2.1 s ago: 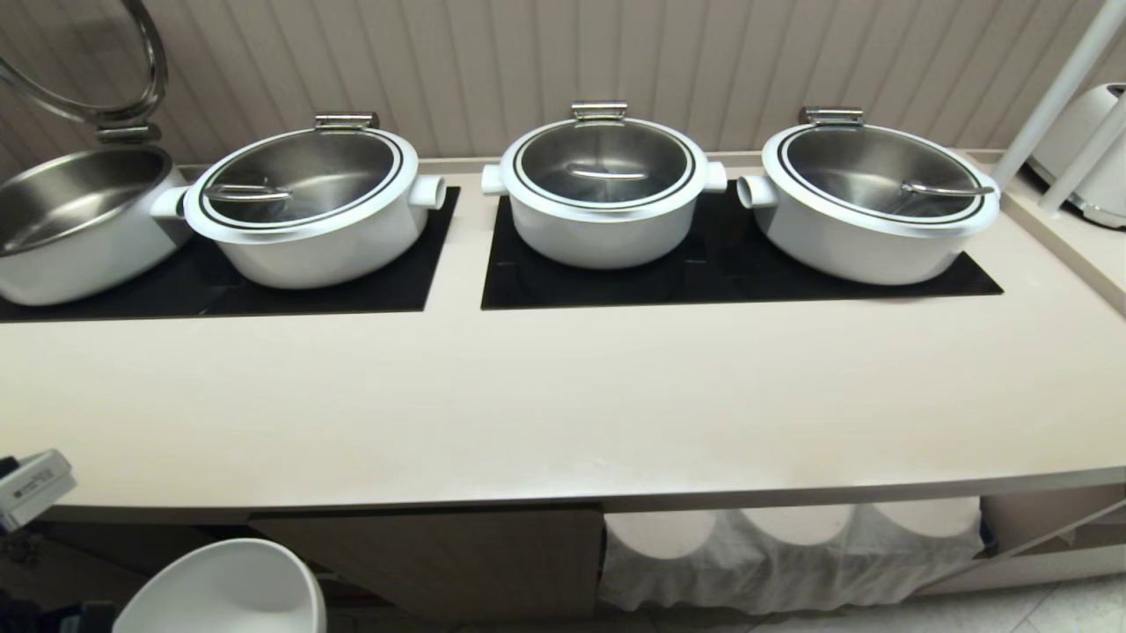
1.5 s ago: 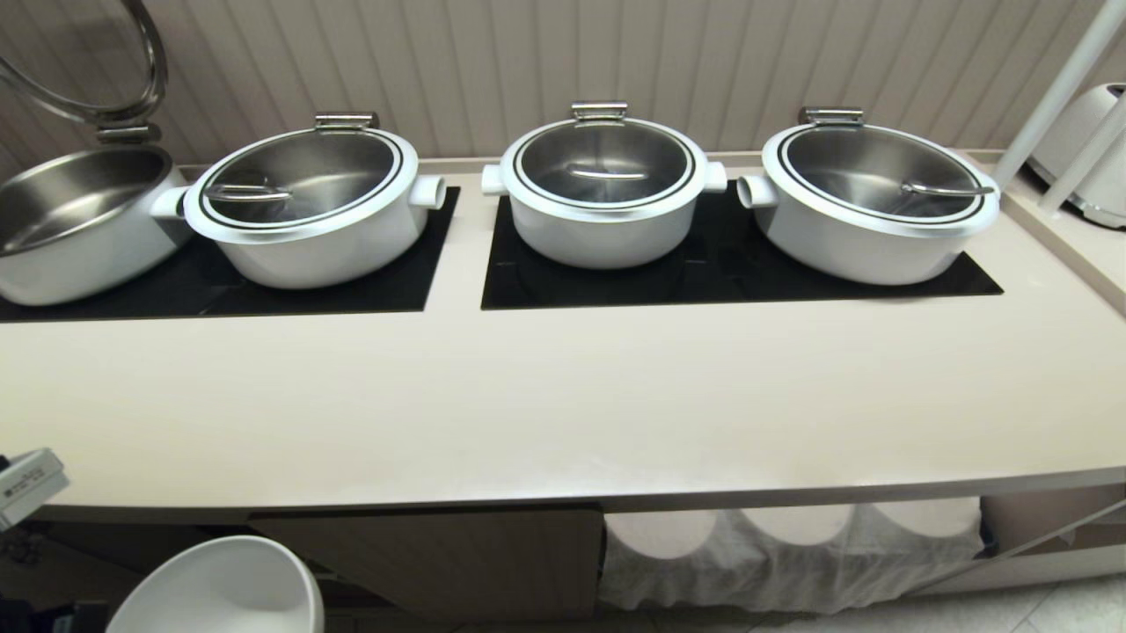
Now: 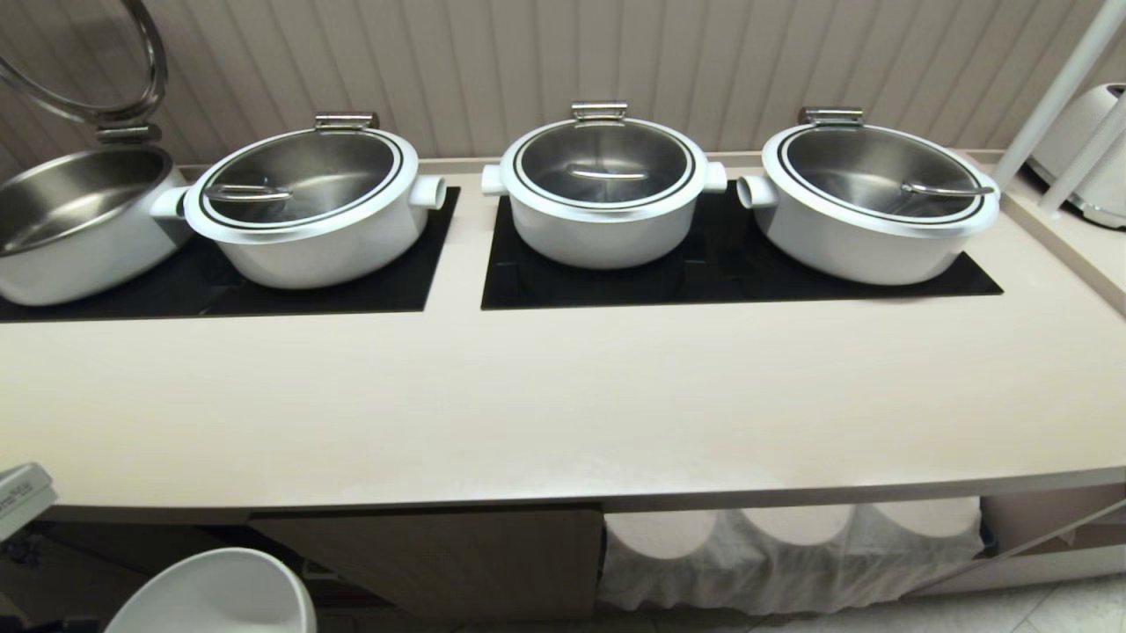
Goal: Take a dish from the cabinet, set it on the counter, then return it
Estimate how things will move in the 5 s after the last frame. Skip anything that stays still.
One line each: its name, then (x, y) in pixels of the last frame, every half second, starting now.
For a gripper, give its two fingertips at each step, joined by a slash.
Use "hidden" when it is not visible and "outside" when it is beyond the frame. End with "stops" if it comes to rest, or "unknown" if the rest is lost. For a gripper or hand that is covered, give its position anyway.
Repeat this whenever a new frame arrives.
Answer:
white bowl: (211, 621) (207, 621) (202, 622) (197, 624) (190, 629) (183, 631) (175, 631) (169, 631) (170, 631) (176, 631) (185, 631)

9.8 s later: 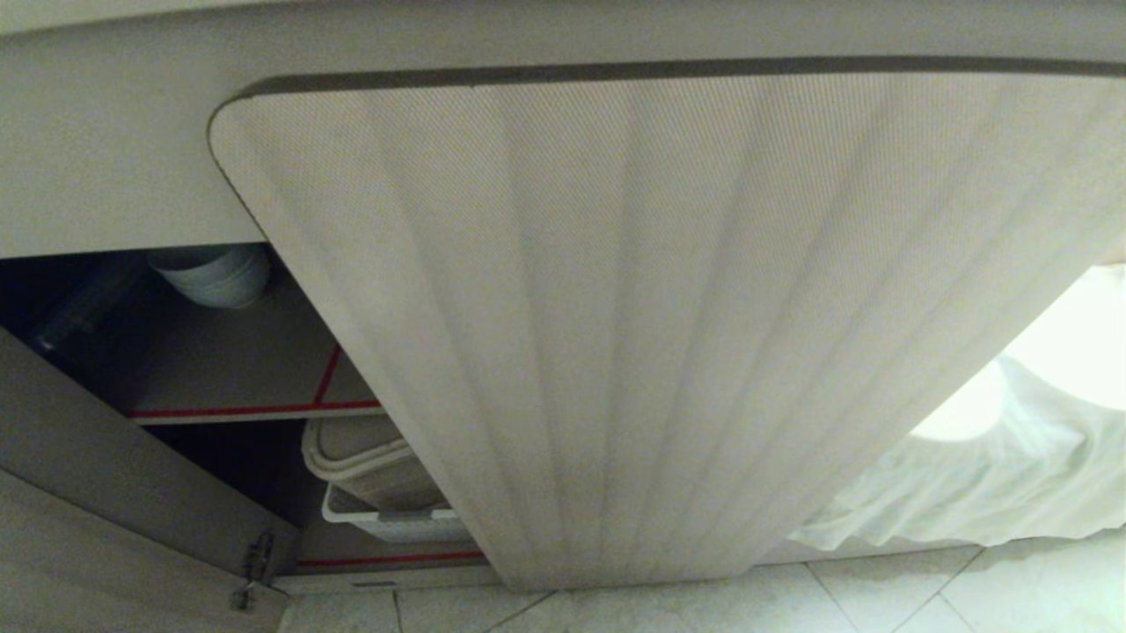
white bowl: hidden (213, 628) (222, 577) (250, 531) (271, 505) (278, 486) (280, 464) (282, 438) (290, 414) (295, 396) (299, 378)
robot's left gripper: outside outside outside (199, 585)/(206, 574) (228, 565)/(236, 555) (233, 541)/(241, 533) (233, 518)/(241, 510) (240, 484)/(247, 477) (250, 458)/(257, 451) (259, 446)/(266, 439) (265, 422)/(271, 415)

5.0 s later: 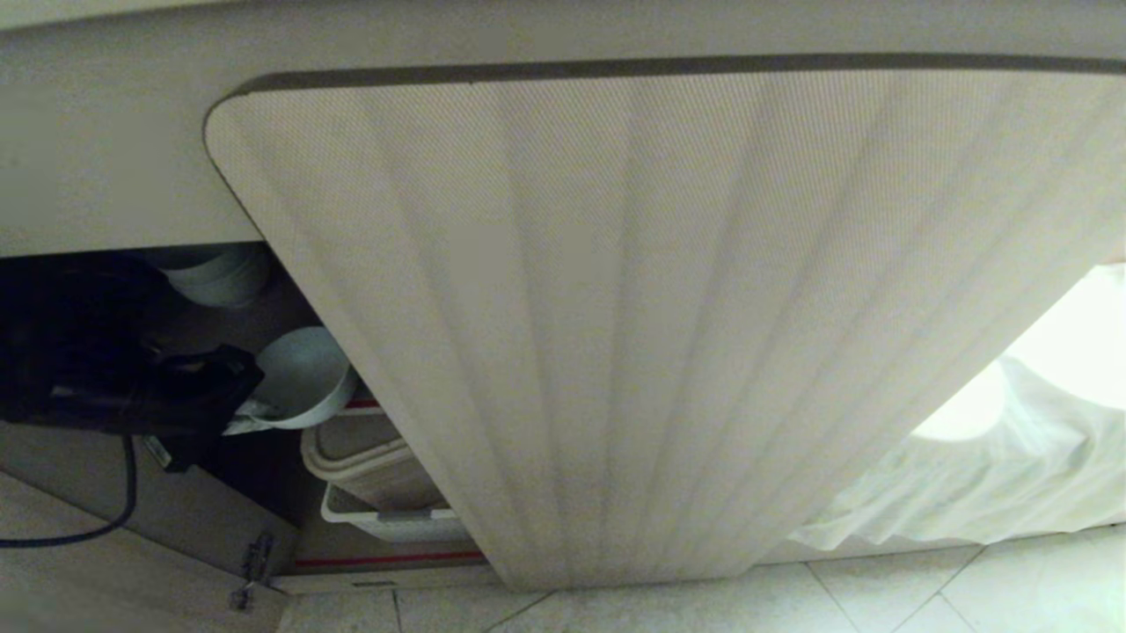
white bowl: (299, 378) (299, 365) (301, 353) (308, 341) (310, 342) (299, 358) (303, 368) (304, 366) (302, 353) stops
robot's left gripper: (265, 422)/(271, 415) (266, 410)/(271, 403) (270, 395)/(275, 388) (278, 383)/(282, 376) (279, 385)/(284, 378) (275, 418)/(281, 411) (271, 432)/(277, 425) (272, 410)/(277, 403) (274, 392)/(280, 385) (267, 393)/(272, 386) (265, 392)/(270, 385)

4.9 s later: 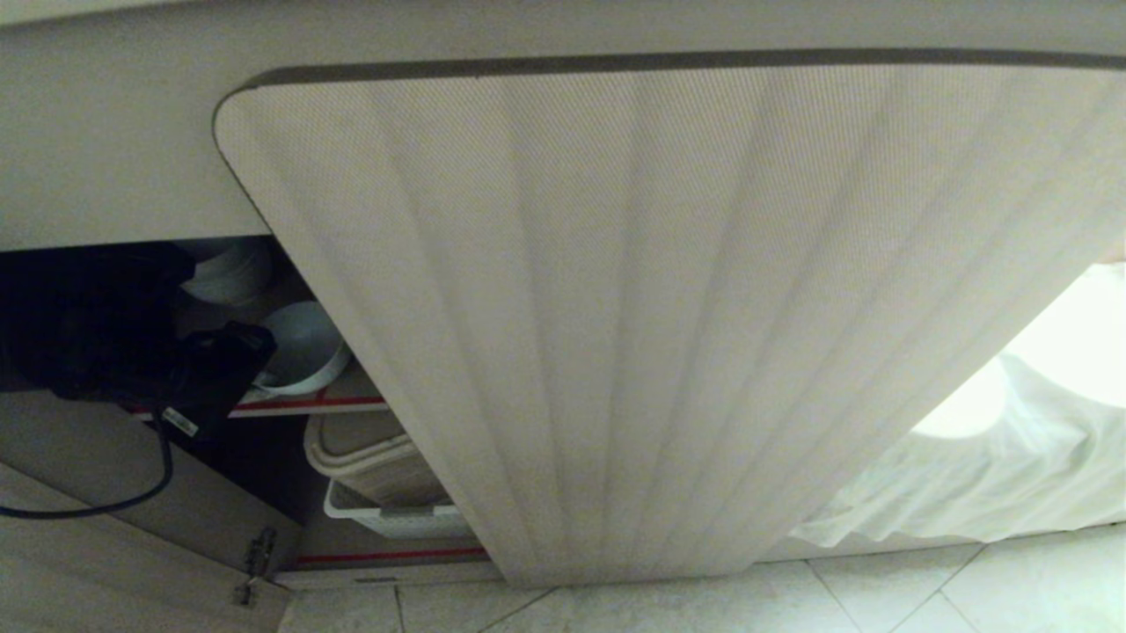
robot's left gripper: (265, 392)/(270, 385) (261, 390)/(266, 383) (263, 390)/(268, 384) (265, 384)/(270, 377) (260, 392)/(278, 368) (249, 400)/(289, 344) (242, 396)/(289, 328) (235, 390)/(284, 319) (229, 375)/(281, 304) (220, 377)/(280, 308) (211, 377)/(275, 309)

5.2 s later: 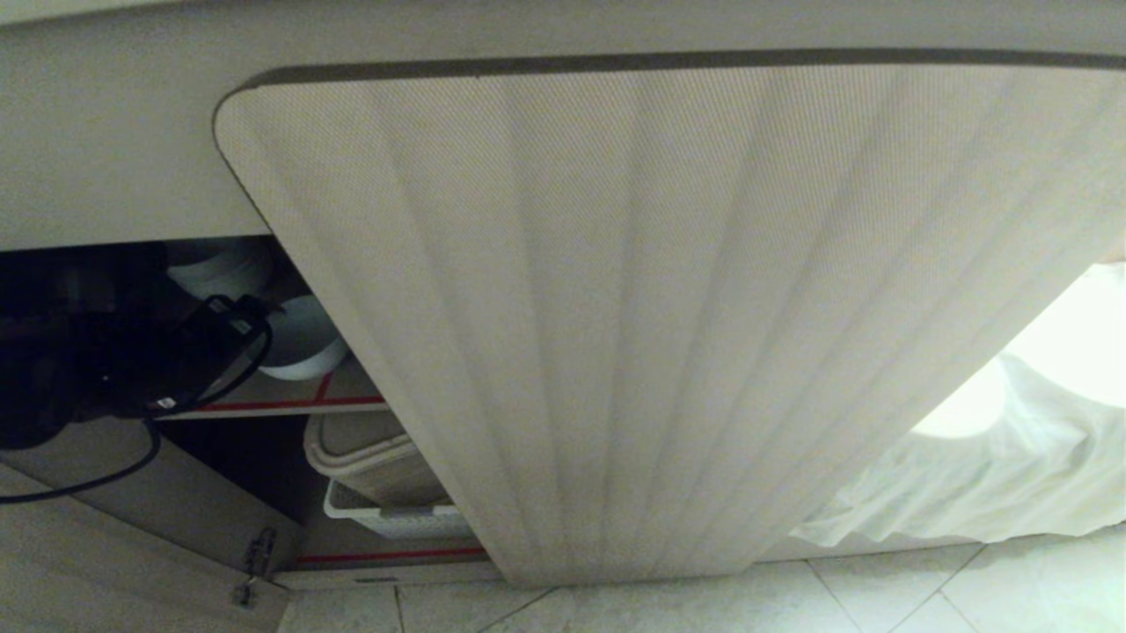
robot's left gripper: (201, 378)/(270, 310) (190, 382)/(263, 311) (171, 388)/(256, 323) (143, 399)/(241, 339) (122, 398)/(228, 341) (97, 407)/(215, 356) (73, 446)/(199, 397) (92, 424)/(160, 399) (122, 414)/(126, 413) (122, 415)/(126, 414) (117, 430)/(121, 429)

